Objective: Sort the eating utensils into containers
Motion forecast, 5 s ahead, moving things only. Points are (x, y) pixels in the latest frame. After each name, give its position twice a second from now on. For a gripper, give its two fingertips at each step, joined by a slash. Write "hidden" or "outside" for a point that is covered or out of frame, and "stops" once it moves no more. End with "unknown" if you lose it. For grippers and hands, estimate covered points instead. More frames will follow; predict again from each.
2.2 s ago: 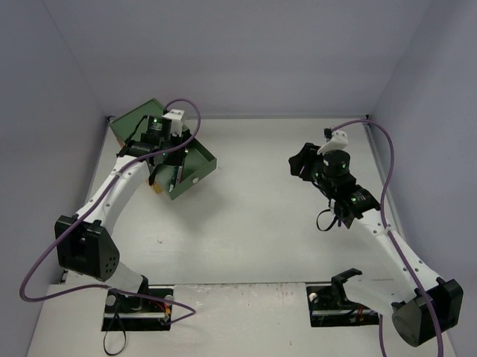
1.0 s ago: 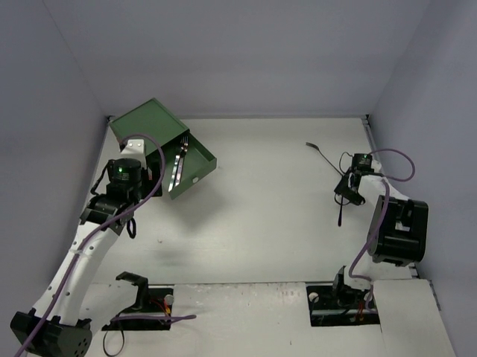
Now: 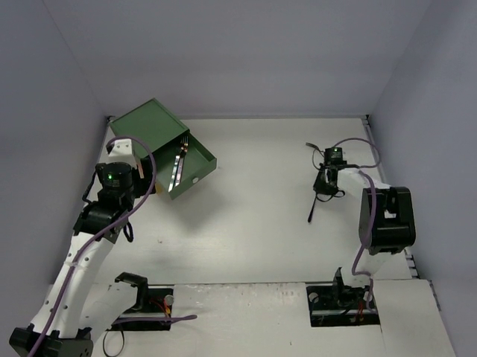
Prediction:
purple fork: (317, 193) (239, 147) (190, 135) (172, 144) (173, 151) (177, 157) (182, 161) stops
black fork: (325, 158) (325, 158) (325, 158) (325, 158) (325, 158) (325, 158) (325, 158) (325, 158) (325, 158) (323, 159) (304, 155)
robot's left gripper: (122, 181)/(146, 177) (117, 183)/(141, 179) stops
robot's right gripper: (317, 191)/(317, 191) (236, 124)/(236, 124) (181, 137)/(181, 137) (172, 136)/(172, 136) (171, 145)/(171, 145) (172, 153)/(176, 153) (183, 149)/(191, 149) (311, 118)/(328, 124) (318, 143)/(332, 145) (317, 154)/(327, 155) (313, 155)/(313, 155)

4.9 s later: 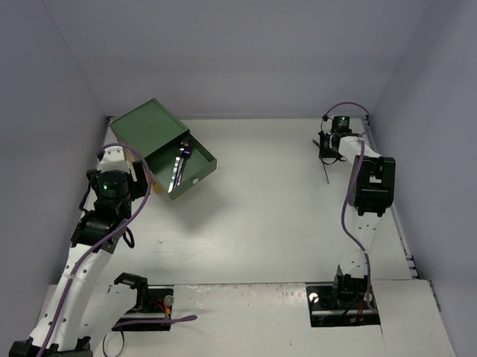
black fork: (322, 160) (253, 141) (200, 133) (181, 145) (180, 153) (183, 159) (184, 161) (184, 161) (184, 161) (184, 161) hidden
robot's left gripper: (113, 183)/(137, 178) (113, 183)/(137, 178) (113, 183)/(137, 178) (112, 183)/(136, 178) (112, 183)/(136, 178) (112, 183)/(136, 178) (134, 176)/(157, 174) (183, 177)/(206, 174) (193, 190)/(210, 185) (191, 184)/(204, 179) (192, 181)/(199, 178)
robot's right gripper: (319, 155)/(319, 155) (280, 145)/(280, 145) (197, 122)/(197, 122) (176, 139)/(176, 139) (177, 147)/(177, 147) (176, 150)/(182, 152) (196, 134)/(208, 135) (287, 145)/(301, 149) (304, 169)/(318, 173) (299, 173)/(312, 176) (298, 173)/(311, 176)

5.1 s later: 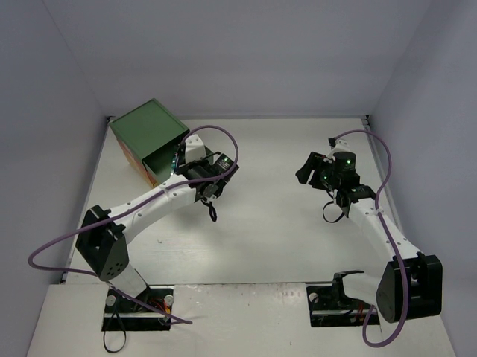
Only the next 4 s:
green drawer: (177, 161) (171, 154) (163, 146) (160, 142) stops
robot's left gripper: (192, 177)/(196, 176) (185, 171)/(187, 171) (173, 161)/(175, 161) (165, 158)/(166, 158) (161, 156)/(163, 155) (140, 145)/(156, 141) (89, 188)/(119, 183) (94, 212)/(124, 208) (100, 217)/(128, 214)
robot's right gripper: (298, 173)/(311, 176) (298, 173)/(310, 176) (297, 173)/(310, 176) (297, 173)/(310, 176) (298, 173)/(311, 176) (308, 162)/(325, 165) (319, 157)/(345, 163) (343, 169)/(375, 176) (343, 181)/(374, 187)

